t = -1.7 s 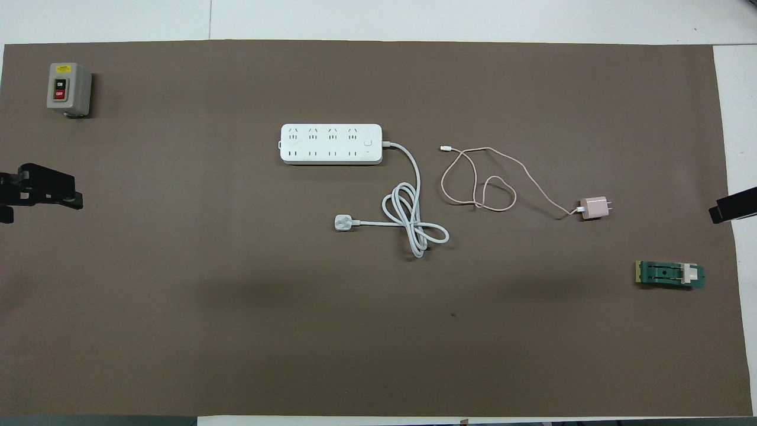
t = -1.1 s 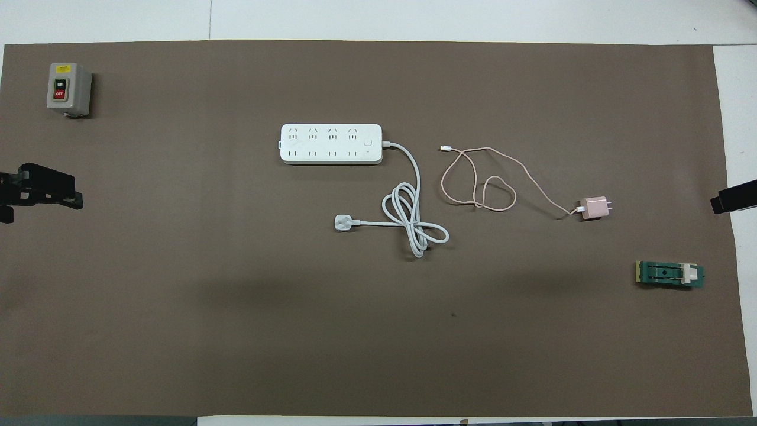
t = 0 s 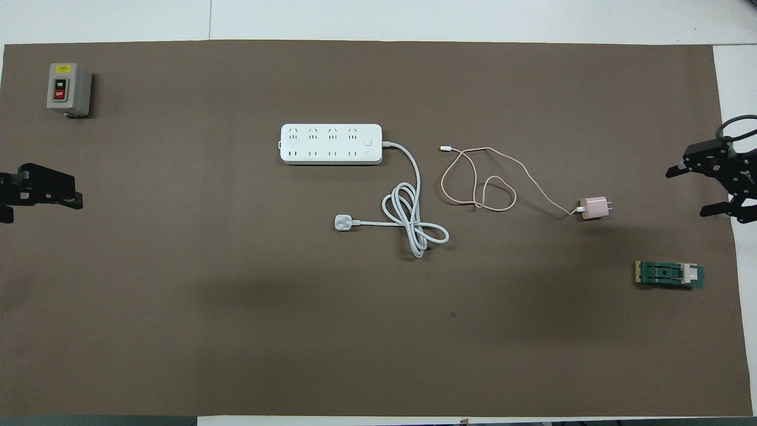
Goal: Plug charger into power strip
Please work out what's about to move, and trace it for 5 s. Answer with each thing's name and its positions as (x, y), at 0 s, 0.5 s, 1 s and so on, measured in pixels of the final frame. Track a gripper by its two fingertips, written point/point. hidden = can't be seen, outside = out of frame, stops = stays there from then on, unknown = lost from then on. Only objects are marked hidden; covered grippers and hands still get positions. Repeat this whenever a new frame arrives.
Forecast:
pink charger with cable: (595, 208) (595, 208) (595, 208) (595, 208) (595, 208) (594, 209) (588, 203) (562, 173) (478, 154) (383, 156) (318, 174)
robot's left gripper: (75, 202)/(9, 216) (76, 202)/(11, 216) (90, 204)/(25, 215) (123, 217)/(57, 223) (135, 223)/(78, 234) (149, 222)/(96, 234) (196, 213)/(150, 226) (207, 221)/(166, 237) (185, 187)/(173, 218) (205, 171)/(210, 195) (253, 178)/(259, 189)
robot's right gripper: (701, 209)/(669, 173) (636, 208)/(622, 166) (618, 216)/(606, 175) (610, 228)/(598, 188) (604, 229)/(594, 192) (597, 223)/(590, 199) (588, 216)/(582, 196) (567, 185)/(560, 162) (486, 163)/(480, 137) (382, 172)/(379, 144) (322, 189)/(321, 160)

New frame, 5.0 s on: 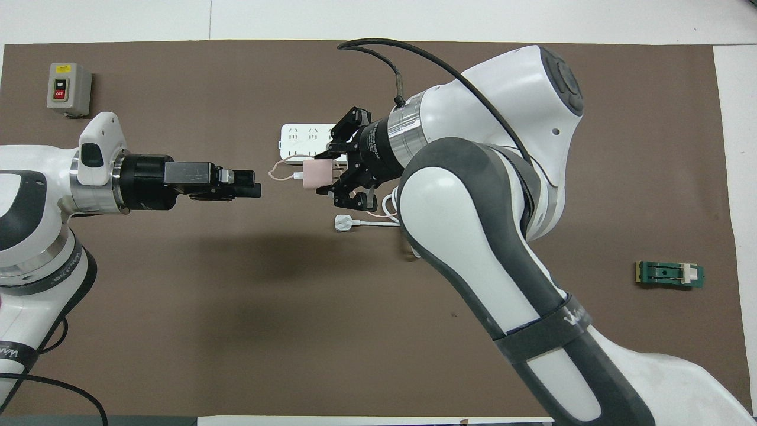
pink charger with cable: (318, 174) (299, 181) (299, 181) (299, 181) (299, 181) (299, 181) (298, 181) (289, 181) (265, 187) (263, 188) (274, 159)
robot's left gripper: (253, 178)/(259, 189) (288, 182)/(297, 189) (290, 190)/(304, 198) (293, 186)/(304, 193) (297, 181)/(305, 187) (301, 185)/(306, 188) (301, 185)/(305, 189) (298, 185)/(301, 187) (268, 196)/(267, 196) (261, 201)/(254, 196) (272, 170)/(264, 156)
robot's right gripper: (322, 189)/(321, 160) (301, 197)/(301, 169) (303, 197)/(303, 168) (303, 197)/(303, 168) (303, 197)/(302, 168) (303, 197)/(302, 169) (302, 198)/(302, 167) (316, 199)/(319, 143) (411, 151)/(417, 97) (493, 151)/(480, 94) (587, 157)/(547, 114)

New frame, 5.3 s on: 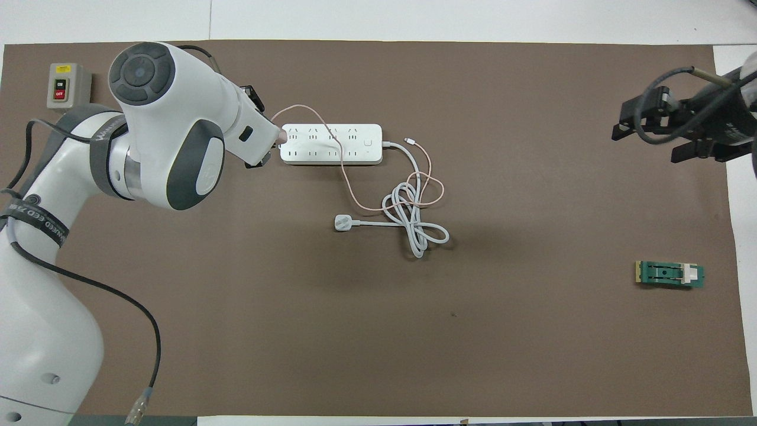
robot's left gripper: (270, 145)/(267, 130) (267, 133)/(268, 117) (277, 144)/(278, 129) (280, 150)/(282, 136) (282, 150)/(283, 136) (284, 154)/(285, 140) stops
robot's right gripper: (670, 154)/(615, 132) (745, 191)/(680, 193) outside/(692, 198) outside/(688, 192) (752, 187)/(684, 192) (747, 187)/(679, 191) stops

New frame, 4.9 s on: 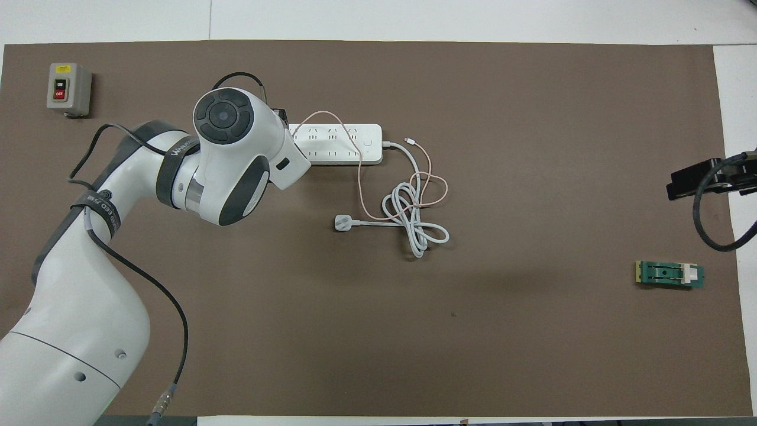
robot's left gripper: (285, 158)/(286, 144) (286, 158)/(286, 144) (286, 158)/(287, 144) (287, 158)/(287, 144) (287, 158)/(288, 144) (296, 159)/(297, 143) (293, 155)/(291, 112) (255, 151)/(245, 102) (177, 166)/(144, 114) (114, 175)/(50, 156) (117, 190)/(51, 176)

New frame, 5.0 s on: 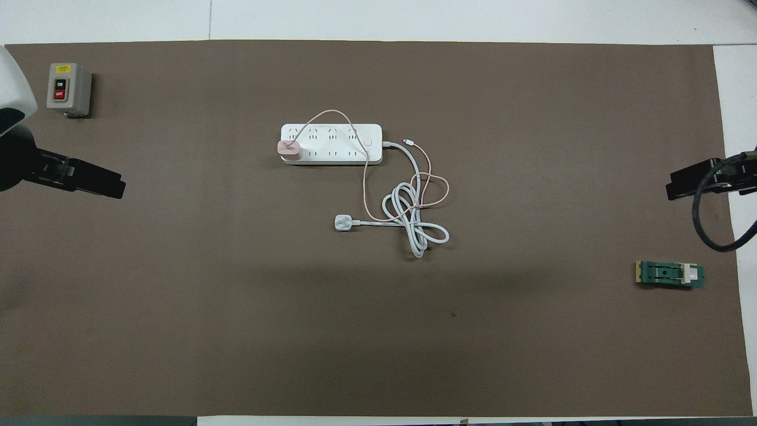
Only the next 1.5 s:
robot's left gripper: (117, 190)/(51, 176) (100, 193)/(31, 191) (98, 198)/(28, 197) (96, 195)/(26, 194)

